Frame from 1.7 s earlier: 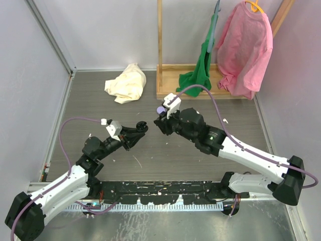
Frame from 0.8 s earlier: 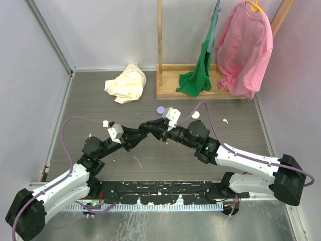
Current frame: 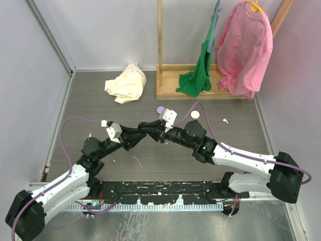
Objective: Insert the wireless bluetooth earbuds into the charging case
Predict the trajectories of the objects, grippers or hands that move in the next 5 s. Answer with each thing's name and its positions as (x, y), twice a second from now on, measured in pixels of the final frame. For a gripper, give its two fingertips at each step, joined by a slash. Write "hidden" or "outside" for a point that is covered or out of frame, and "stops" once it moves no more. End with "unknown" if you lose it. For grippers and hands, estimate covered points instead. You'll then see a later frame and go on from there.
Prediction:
black charging case: (142, 127) (142, 127) (142, 127) (143, 127) (144, 128) (145, 129) (145, 129) (139, 124) (135, 121) (133, 120) (140, 121)
robot's left gripper: (143, 129)/(145, 133) (143, 128)/(145, 132) (143, 129)/(145, 132) (143, 129)/(145, 132) (143, 130)/(145, 133) (145, 132)/(147, 136) (144, 131)/(146, 134) (139, 127)/(141, 130) (134, 125)/(137, 127) (131, 123)/(134, 124) (141, 126)/(143, 127)
robot's right gripper: (142, 128)/(144, 125) (142, 129)/(144, 125) (142, 132)/(146, 125) (146, 124)/(151, 116) (148, 127)/(153, 119) (145, 129)/(150, 121) (147, 126)/(152, 118) (150, 127)/(155, 120) (154, 126)/(160, 120) (153, 127)/(158, 122) (155, 132)/(159, 125)

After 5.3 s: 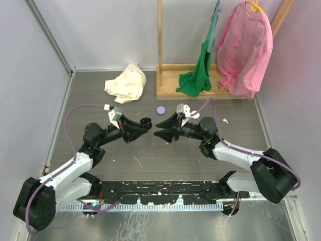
black charging case: (146, 123) (148, 124) (150, 125) (152, 125) (152, 125) (152, 125) (154, 125) (158, 125) (163, 125) (165, 124) (165, 123)
robot's left gripper: (146, 126)/(147, 129) (150, 129)/(151, 132) (152, 130)/(152, 134) (152, 130)/(153, 134) (153, 130)/(153, 133) (153, 129)/(153, 133) (152, 129)/(153, 133) (139, 128)/(146, 134) (119, 123)/(131, 123) (111, 114)/(120, 112) (111, 111)/(117, 110)
robot's right gripper: (154, 133)/(156, 125) (154, 133)/(155, 126) (153, 133)/(153, 129) (153, 133)/(153, 129) (154, 133)/(153, 129) (153, 133)/(153, 128) (153, 132)/(153, 128) (159, 130)/(159, 126) (165, 130)/(166, 126) stops

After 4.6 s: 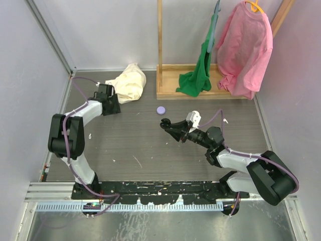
black charging case: (165, 124) (165, 123) (166, 123) (168, 122) (173, 119) stops
robot's left gripper: (112, 113)/(119, 111) (112, 111)/(117, 110) (117, 114)/(119, 113) (138, 129)/(140, 130) (145, 148)/(147, 149) (139, 147)/(146, 151) (127, 144)/(136, 146) (134, 138)/(144, 140) (135, 142)/(145, 146) (139, 147)/(148, 151) (137, 145)/(148, 148)
robot's right gripper: (166, 128)/(168, 124) (166, 129)/(168, 125) (166, 129)/(168, 126) (169, 126)/(171, 123) (173, 123)/(176, 120) stops

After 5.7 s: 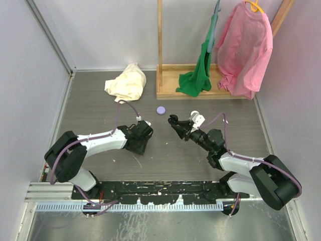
robot's left gripper: (135, 150)/(141, 152) (135, 148)/(143, 150) (135, 147)/(145, 149) (132, 151)/(139, 152) (135, 147)/(141, 148) (139, 148)/(142, 149) (139, 149)/(142, 150) (141, 144)/(143, 144) (147, 123)/(149, 123) (155, 115)/(157, 117) (162, 114)/(163, 115)
robot's right gripper: (173, 124)/(175, 121) (173, 124)/(176, 121) (173, 125)/(176, 121) (173, 125)/(176, 122) (173, 125)/(176, 122) (173, 124)/(176, 121) (173, 124)/(176, 121) (173, 124)/(176, 121) (170, 125)/(172, 122) (166, 125)/(168, 120) (165, 125)/(167, 121)

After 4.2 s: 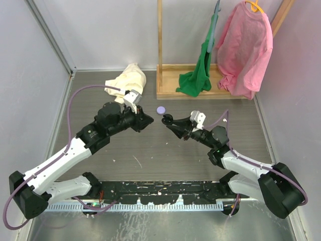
black charging case: (168, 119) (167, 119) (167, 119) (167, 119) (166, 119) (164, 120) (163, 123) (161, 126) (163, 122) (170, 118) (169, 115)
robot's left gripper: (151, 118)/(153, 119) (159, 114)/(160, 115) (163, 116)/(164, 118) (163, 117)/(164, 119) (158, 116)/(164, 124) (157, 114)/(163, 121) (163, 120)/(167, 124) (163, 119)/(165, 125) (131, 117)/(144, 124) (94, 119)/(114, 124) (91, 121)/(111, 126)
robot's right gripper: (167, 125)/(170, 120) (165, 125)/(167, 120) (165, 125)/(167, 120) (166, 125)/(167, 120) (166, 125)/(168, 120) (164, 127)/(165, 122) (162, 127)/(163, 123) (162, 131)/(163, 127) (163, 125)/(166, 122) (169, 120)/(172, 120) (167, 115)/(172, 116)

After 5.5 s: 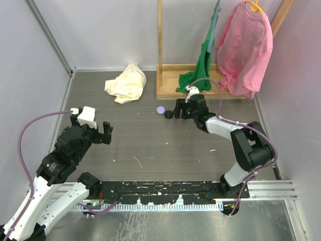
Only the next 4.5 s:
white charging case: hidden (195, 114) (195, 114) hidden hidden hidden hidden (162, 125) (156, 128) (155, 128)
robot's left gripper: (92, 121)/(112, 126) (93, 122)/(113, 127) (95, 122)/(115, 127) (95, 122)/(115, 128) (96, 122)/(116, 127) (106, 124)/(124, 129) (123, 129)/(138, 130) (138, 129)/(149, 129) (149, 127)/(154, 127) (153, 127)/(155, 127)
robot's right gripper: (174, 112)/(185, 111) (188, 112)/(200, 112) (183, 119)/(193, 119) (184, 120)/(195, 119) (182, 119)/(193, 118) (181, 122)/(189, 121) (169, 126)/(177, 123) (159, 130)/(165, 123) (154, 134)/(159, 124) (153, 134)/(158, 125)

